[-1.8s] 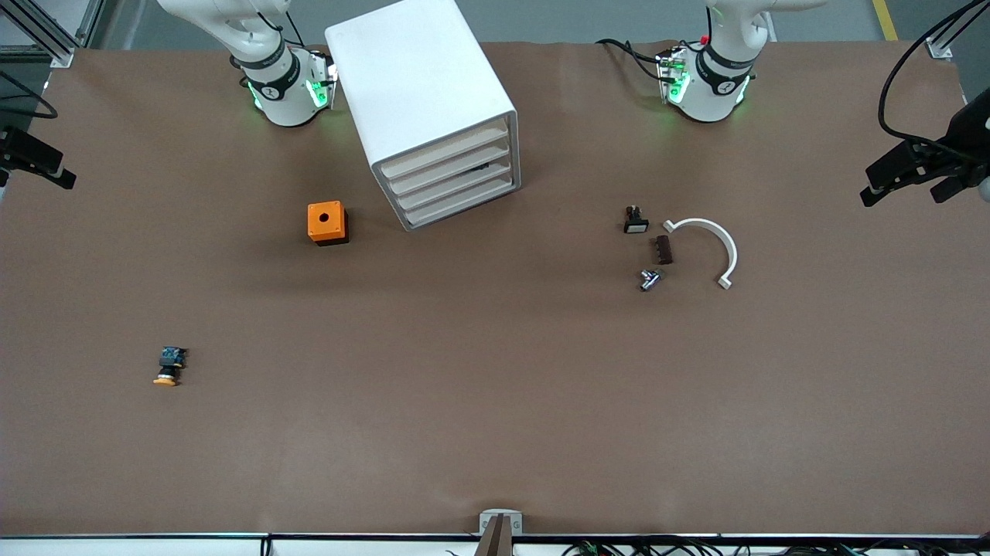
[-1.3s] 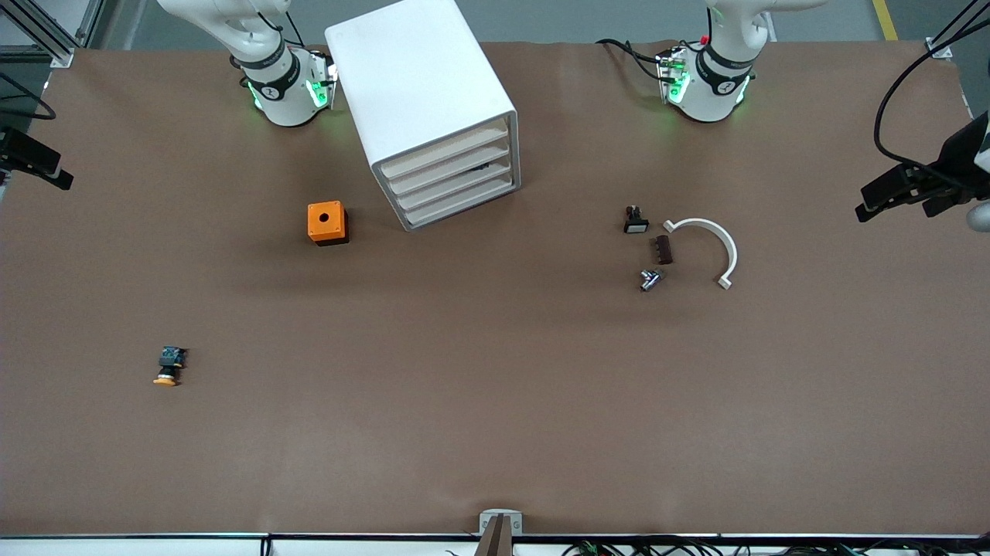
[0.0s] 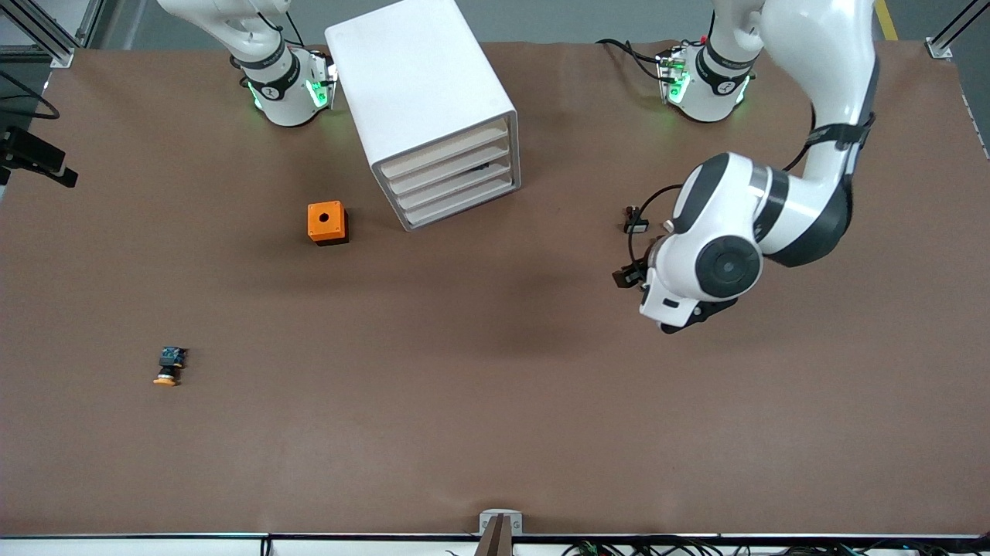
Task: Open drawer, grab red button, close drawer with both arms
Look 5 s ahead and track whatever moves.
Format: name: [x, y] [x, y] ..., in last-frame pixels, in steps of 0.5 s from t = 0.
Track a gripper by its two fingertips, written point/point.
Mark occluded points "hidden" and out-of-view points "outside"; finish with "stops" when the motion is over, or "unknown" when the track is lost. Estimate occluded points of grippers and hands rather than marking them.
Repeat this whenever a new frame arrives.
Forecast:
robot's left gripper: [625, 272]/[668, 250] [572, 274]/[605, 241] [535, 254]/[554, 214] [508, 238]/[519, 199] [499, 216]/[503, 184] [503, 185]/[503, 170] [497, 169]/[497, 155] [488, 157]/[488, 143] [485, 146]/[485, 138] stops

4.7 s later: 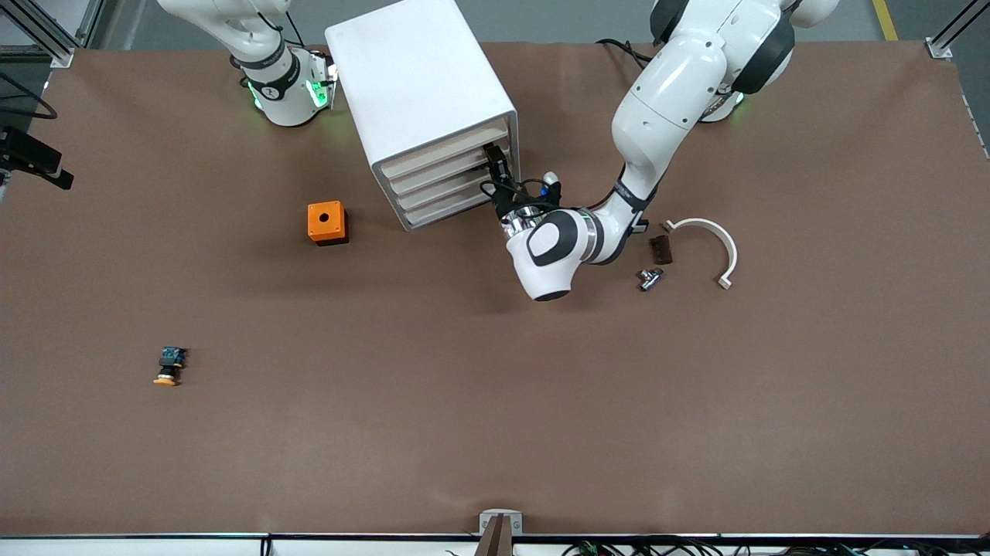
white cabinet drawer: [432, 127] [435, 133] [446, 155] [457, 177] [466, 194] stops
robot's left gripper: [486, 144]/[485, 142] [490, 151]/[489, 149] [503, 173]/[502, 171] [515, 195]/[515, 193] [524, 208]/[524, 205] [532, 229]/[536, 208] [545, 266]/[565, 229] [567, 293]/[595, 258] [580, 336]/[611, 305] [572, 361]/[608, 332] [574, 366]/[610, 337]
robot's right gripper: [4, 183]/[69, 183] [1, 182]/[66, 183] outside/[63, 184] [11, 204]/[74, 206] [29, 227]/[89, 230] [40, 237]/[98, 240] [43, 239]/[100, 243] [64, 232]/[118, 243] [143, 218]/[191, 241] [225, 198]/[267, 230] [314, 191]/[349, 227]

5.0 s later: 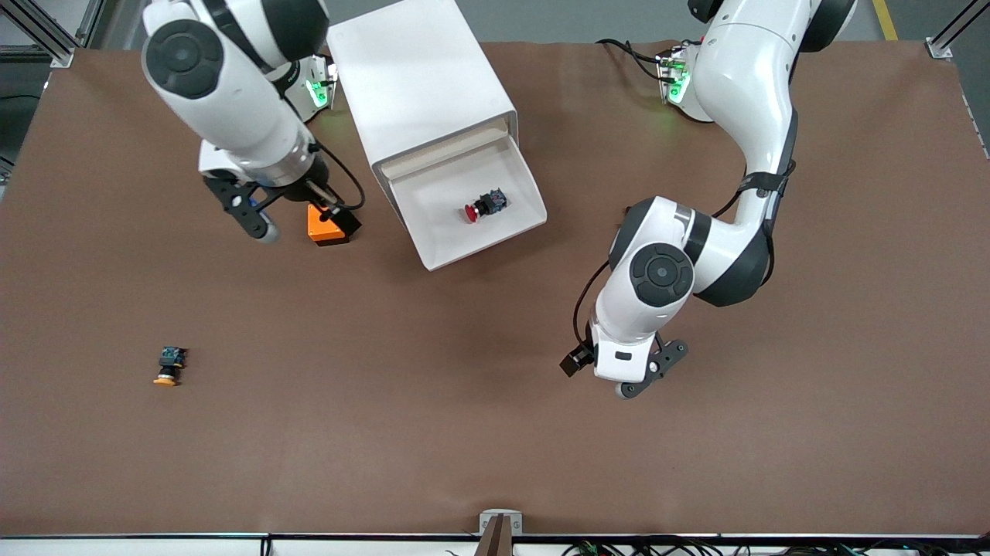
red push button: [486, 204] [486, 204] [486, 204] [486, 204] [487, 206] [487, 207] [489, 207] [489, 207] [483, 204] [455, 215] [391, 249]
robot's left gripper: [574, 366]/[610, 337] [565, 357]/[601, 330] [558, 323]/[597, 297] [558, 320]/[596, 295] [553, 323]/[592, 299] [551, 322]/[590, 298] [550, 321]/[589, 297] [546, 319]/[585, 295] [545, 318]/[584, 294] [545, 318]/[584, 294] [530, 306]/[570, 285]
robot's right gripper: [319, 191]/[353, 227] [385, 173]/[415, 210] [430, 176]/[459, 211] [457, 187]/[484, 220] [474, 187]/[499, 218] [478, 184]/[503, 214] [481, 189]/[503, 216] [485, 196]/[499, 213] [485, 198]/[497, 212] [460, 198]/[474, 213] [408, 225]/[425, 238]

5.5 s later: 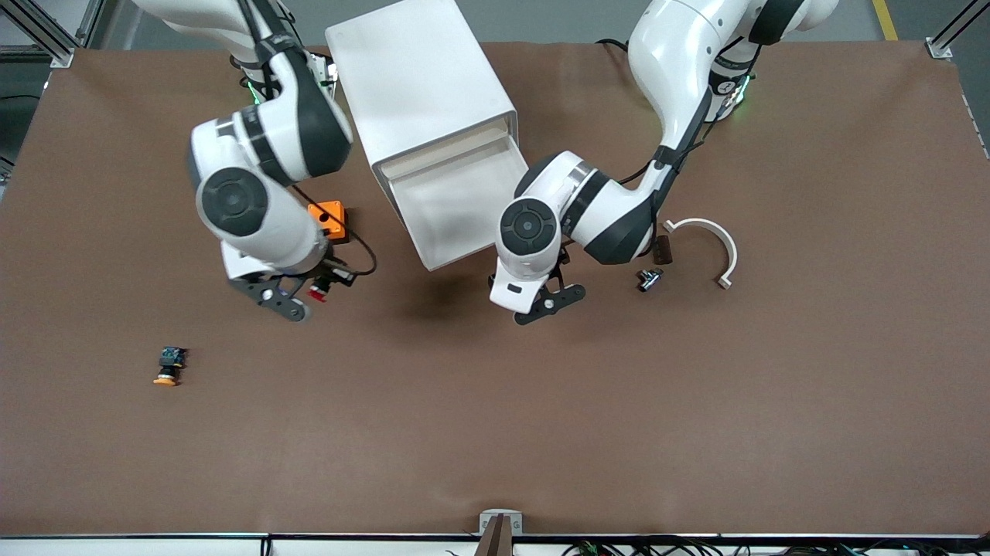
white cabinet drawer: [466, 196] [462, 191] [458, 185] [453, 173] [444, 153] [436, 136] [433, 130] stops
red push button: [322, 286] [270, 311] [219, 336] [186, 357] [198, 364] [206, 363] [213, 362] stops
robot's left gripper: [508, 286]/[548, 268] [490, 270]/[530, 254] [477, 257]/[517, 242] [463, 238]/[502, 223] [452, 215]/[490, 201] [440, 201]/[477, 187] [435, 190]/[472, 176] [433, 188]/[470, 174] [435, 200]/[473, 184] [458, 238]/[496, 216] [503, 270]/[541, 245]
robot's right gripper: [323, 266]/[342, 276] [225, 291]/[245, 297] [198, 315]/[218, 319] [187, 340]/[206, 343] [197, 351]/[215, 354] [203, 352]/[221, 354] [209, 351]/[227, 353] [214, 351]/[232, 353] [213, 353]/[230, 355] [210, 354]/[229, 357] [195, 354]/[236, 359]

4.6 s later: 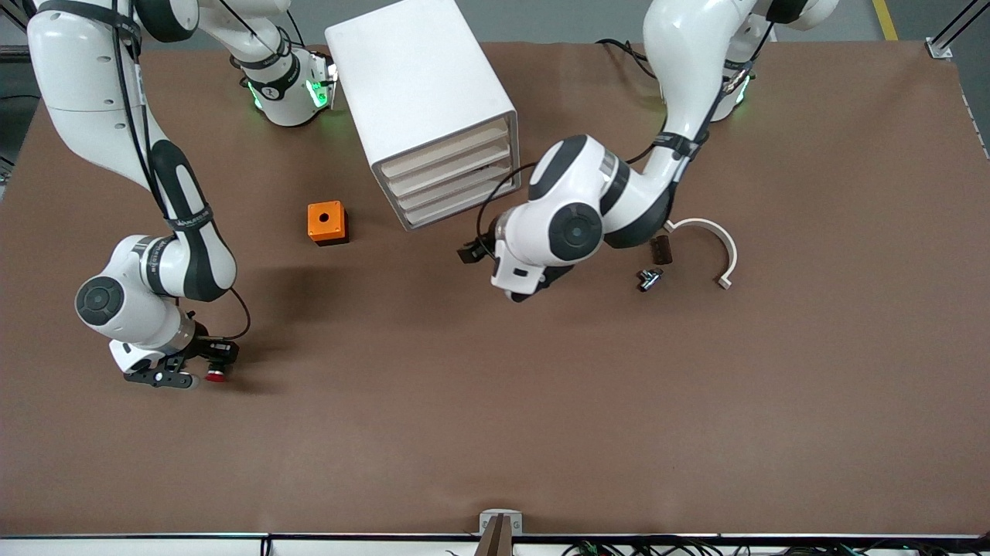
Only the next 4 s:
robot's left gripper: [467, 247]/[505, 224] [511, 275]/[549, 249] [587, 299]/[625, 269] [707, 268]/[756, 248] [782, 236]/[836, 224] [803, 221]/[855, 214] [828, 211]/[882, 204] [863, 184]/[926, 178] [860, 176]/[923, 170]
robot's right gripper: [207, 354]/[230, 357] [195, 354]/[235, 359] [180, 339]/[222, 344] [139, 303]/[186, 308] [96, 262]/[150, 266] [78, 249]/[134, 252] [69, 248]/[128, 250] [62, 248]/[123, 251] [37, 249]/[101, 252]

